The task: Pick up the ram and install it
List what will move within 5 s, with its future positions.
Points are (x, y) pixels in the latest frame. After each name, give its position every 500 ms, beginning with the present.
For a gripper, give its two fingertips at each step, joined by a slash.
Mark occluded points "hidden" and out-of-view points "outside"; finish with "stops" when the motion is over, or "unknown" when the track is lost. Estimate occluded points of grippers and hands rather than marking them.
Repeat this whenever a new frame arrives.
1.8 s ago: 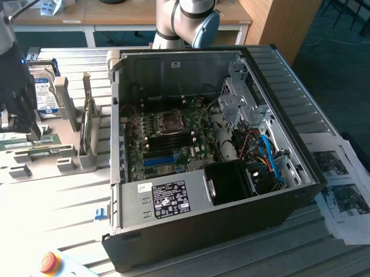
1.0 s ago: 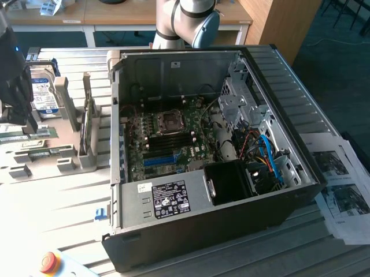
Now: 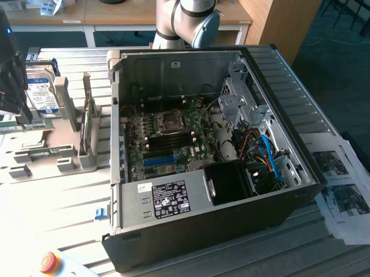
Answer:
green RAM stick: (18, 126) (15, 121) (11, 115) (8, 110) (5, 105) (3, 100) (2, 97) (1, 95) (1, 93) stops
black robot gripper: (24, 123)/(24, 121) (21, 118)/(21, 115) (18, 112)/(18, 109) (14, 106)/(14, 103) (12, 100)/(12, 98) (9, 95)/(9, 93) (8, 93)/(8, 90) (7, 91)/(7, 88) (6, 89)/(6, 87) stops

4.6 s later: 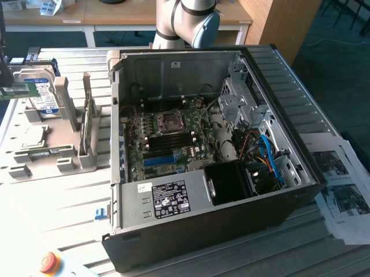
green RAM stick: (0, 91) (0, 91) (0, 90) (1, 89) (4, 89) (8, 88) (12, 88) (17, 88) (22, 88) (28, 87) (34, 87)
black robot gripper: (5, 87)/(5, 84) (5, 86)/(5, 84) (6, 85)/(6, 83) (7, 85)/(7, 83) (11, 85)/(11, 82) (16, 84)/(16, 82) (20, 84)/(20, 81) (26, 83)/(26, 81) (31, 83)/(31, 81) (37, 83)/(37, 81) (42, 83)/(42, 80)

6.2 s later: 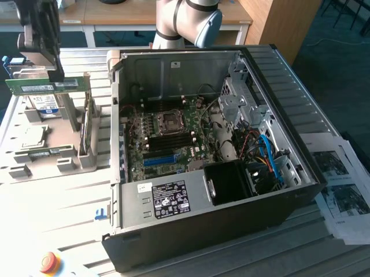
green RAM stick: (47, 86) (53, 85) (58, 85) (64, 85) (71, 84) (77, 84) (84, 83) (90, 83) (97, 83) (104, 82) (112, 82)
black robot gripper: (57, 82)/(57, 80) (62, 81)/(62, 79) (68, 81)/(68, 79) (74, 81)/(74, 78) (80, 80)/(80, 78) (87, 80)/(87, 78) (93, 79)/(93, 77) (100, 79)/(100, 77) (107, 79)/(107, 76) (114, 78)/(114, 76) (122, 78)/(122, 75)

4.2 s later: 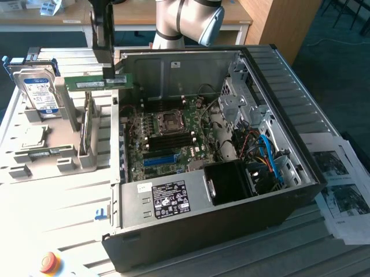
green RAM stick: (99, 83) (107, 82) (115, 81) (123, 81) (131, 81) (140, 80) (148, 80) (156, 79) (163, 78) (168, 78) (173, 78)
black robot gripper: (109, 78)/(109, 76) (117, 78)/(117, 76) (125, 77)/(125, 75) (133, 77)/(133, 75) (142, 77)/(142, 74) (150, 76)/(150, 74) (159, 76)/(159, 73) (167, 75)/(167, 73) (174, 74)/(174, 72) (179, 74)/(179, 72) (183, 74)/(183, 72)

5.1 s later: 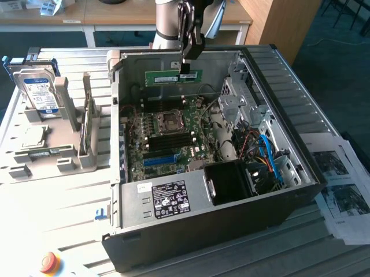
green RAM stick: (173, 78) (173, 78) (173, 79) (173, 80) (173, 80) (173, 81) (173, 82) (173, 83) (173, 86) (173, 88) (173, 91)
black robot gripper: (184, 74)/(184, 72) (184, 75)/(184, 72) (184, 75)/(184, 73) (184, 76)/(184, 74) (184, 76)/(184, 74) (184, 77)/(184, 75) (184, 78)/(184, 76) (184, 80)/(184, 78) (184, 82)/(184, 80) (183, 85)/(183, 83) (183, 87)/(183, 85)

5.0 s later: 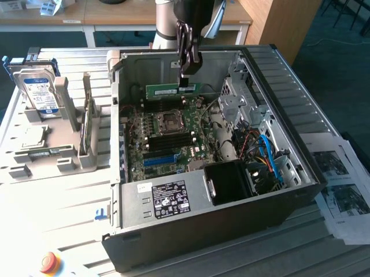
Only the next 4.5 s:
green RAM stick: (173, 91) (173, 93) (173, 94) (172, 95) (172, 96) (172, 98) (172, 99) (172, 100) stops
black robot gripper: (183, 87)/(183, 85) (183, 89)/(183, 86) (183, 90)/(183, 88) (183, 92)/(183, 89) (183, 93)/(183, 91) (182, 94)/(182, 92) (182, 95)/(182, 93) (182, 97)/(182, 94) stops

